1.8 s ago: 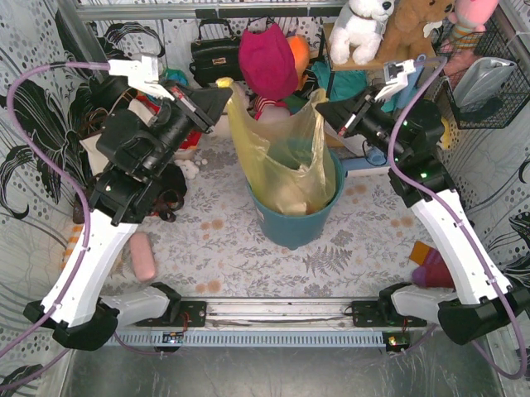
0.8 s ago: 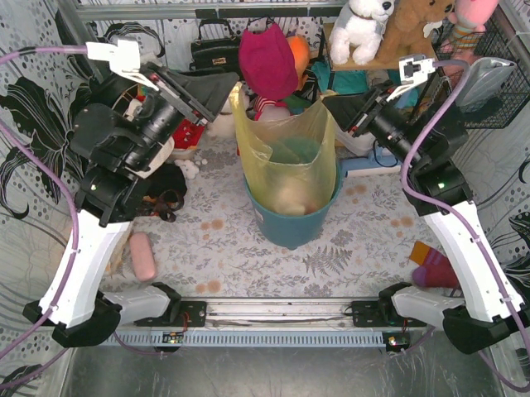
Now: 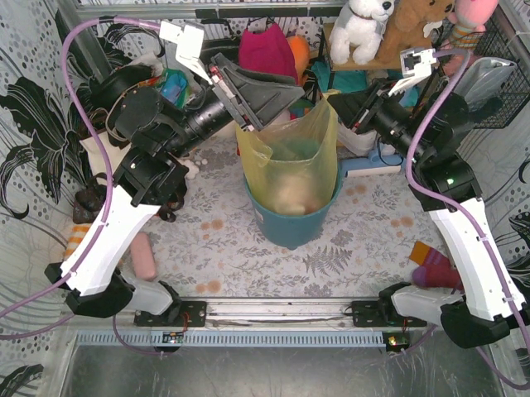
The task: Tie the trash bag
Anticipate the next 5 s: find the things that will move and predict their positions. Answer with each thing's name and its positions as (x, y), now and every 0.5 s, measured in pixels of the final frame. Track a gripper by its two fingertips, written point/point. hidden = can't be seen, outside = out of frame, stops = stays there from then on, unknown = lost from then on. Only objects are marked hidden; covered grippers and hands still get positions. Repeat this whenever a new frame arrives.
robot's left gripper: (290, 78)/(299, 86) (304, 98)/(312, 101) (322, 98)/(328, 99) (315, 93)/(323, 93) (315, 93)/(323, 93) (318, 94)/(323, 93) (322, 93)/(326, 93) (323, 95)/(323, 95) (321, 87)/(321, 87) (318, 88)/(318, 88) (311, 104)/(314, 104)
robot's right gripper: (331, 96)/(334, 95) (334, 94)/(334, 94) (331, 99)/(331, 99) (331, 99)/(331, 99) (331, 100)/(331, 100) (331, 100)/(331, 100) (331, 100)/(331, 100) (331, 100)/(331, 100) (339, 109)/(346, 106) (335, 111)/(349, 104) (335, 104)/(335, 104)

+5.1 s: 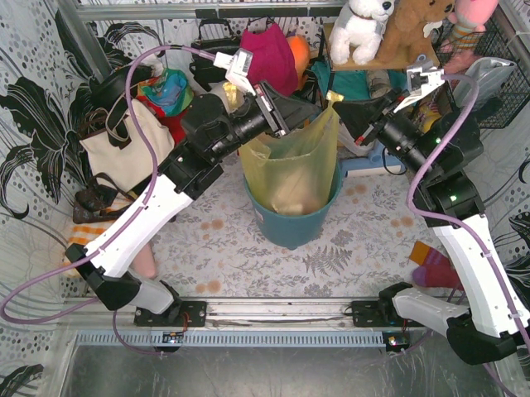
yellow plastic trash bag: (290, 159) (287, 160) (287, 161) (287, 160) (287, 160) (286, 160) (286, 160) (285, 160) (282, 161) (282, 169) (283, 169)
robot's left gripper: (311, 105)/(315, 105) (313, 99)/(318, 97) (314, 98)/(319, 97) (313, 100)/(319, 99) (303, 87)/(313, 88) (316, 89)/(329, 96) (321, 95)/(329, 102) (327, 95)/(327, 95) (325, 102)/(325, 102) (318, 125)/(318, 125) (323, 117)/(323, 118)
robot's right gripper: (336, 102)/(336, 102) (332, 104)/(332, 104) (330, 100)/(337, 95) (328, 106)/(341, 97) (321, 117)/(325, 114) (323, 116)/(324, 115) (322, 116)/(324, 115) (323, 116)/(324, 114) (327, 120)/(337, 110) (331, 121)/(340, 111) (319, 138)/(331, 119)

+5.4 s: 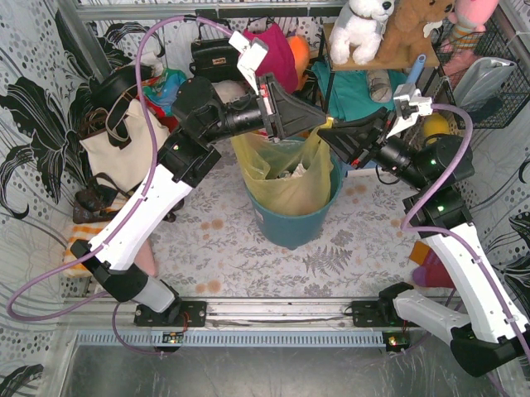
robot's left gripper: (323, 114)/(324, 116) (322, 115)/(325, 119) (322, 106)/(330, 113) (325, 110)/(331, 117) (329, 117)/(329, 117) (320, 140)/(320, 140) (311, 156)/(311, 156) (308, 158)/(308, 158) stops
robot's right gripper: (320, 129)/(321, 127) (320, 127)/(321, 127) (320, 127)/(321, 127) (320, 127)/(321, 127) (320, 128)/(321, 127) (321, 134)/(328, 120) (319, 106)/(327, 92) (266, 100)/(274, 85) (237, 107)/(240, 90) (233, 100)/(233, 100) (250, 90)/(250, 90)

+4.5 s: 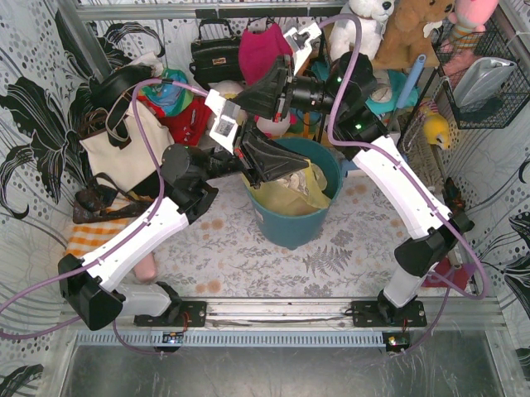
robot's right gripper: (233, 99)/(233, 99) (250, 90)/(250, 89) (241, 100)/(245, 83) (226, 108)/(227, 94) (228, 99)/(228, 99) (262, 84)/(262, 84) (258, 97)/(266, 84) (238, 113)/(243, 94) (236, 107)/(237, 98) (236, 109)/(238, 101) (240, 104)/(240, 104)

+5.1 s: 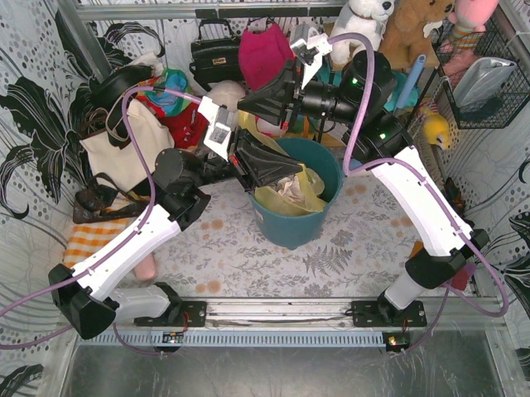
robot's left gripper: (302, 165)/(302, 165) (302, 145)/(302, 145) (308, 137)/(308, 137) (304, 130)/(304, 130) (297, 129)/(297, 129) (295, 129)/(295, 129) (295, 135)/(295, 135) stops
robot's right gripper: (240, 103)/(240, 103) (257, 89)/(257, 89) (290, 106)/(290, 106) (310, 128)/(310, 128) (308, 142)/(308, 142) (307, 152)/(309, 150) (302, 156)/(306, 152) (302, 159)/(310, 153) (305, 155)/(315, 149) (307, 148)/(312, 145) (312, 149)/(314, 147)

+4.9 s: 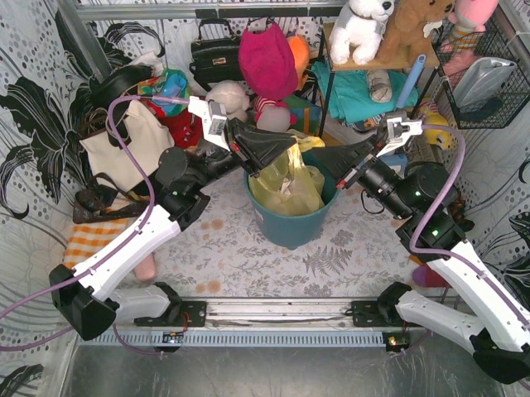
robot's left gripper: (294, 136)/(294, 136) (294, 135)/(294, 135) (294, 135)/(294, 135) (293, 135)/(293, 135) (292, 130)/(292, 130) (294, 129)/(294, 129) (296, 130)/(296, 130) (297, 132)/(297, 132) (297, 137)/(297, 137) (298, 142)/(298, 142) (299, 149)/(299, 149)
robot's right gripper: (312, 148)/(312, 148) (303, 146)/(313, 139) (302, 140)/(311, 134) (307, 136)/(307, 136) (308, 149)/(308, 149) (301, 161)/(301, 161) (275, 176)/(275, 176) (272, 176)/(272, 176) (282, 170)/(282, 170) (293, 161)/(293, 161) (300, 156)/(300, 156)

